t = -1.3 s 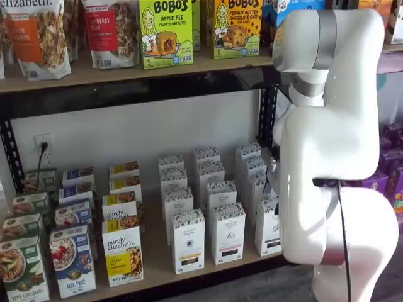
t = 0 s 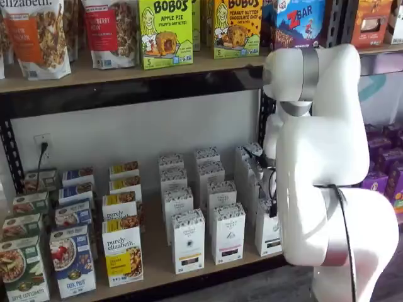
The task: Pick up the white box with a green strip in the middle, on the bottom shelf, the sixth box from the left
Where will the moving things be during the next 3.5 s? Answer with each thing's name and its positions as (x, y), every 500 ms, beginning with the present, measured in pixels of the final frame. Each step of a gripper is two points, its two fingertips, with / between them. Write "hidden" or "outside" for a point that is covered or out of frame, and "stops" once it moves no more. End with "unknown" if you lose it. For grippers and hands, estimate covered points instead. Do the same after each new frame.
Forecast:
robot gripper: (273, 217)/(266, 198) (275, 222)/(267, 204) (274, 224)/(268, 209) (274, 223)/(269, 212) (274, 223)/(269, 212) (273, 226)/(268, 215) (271, 226)/(266, 214) (268, 217)/(263, 206)

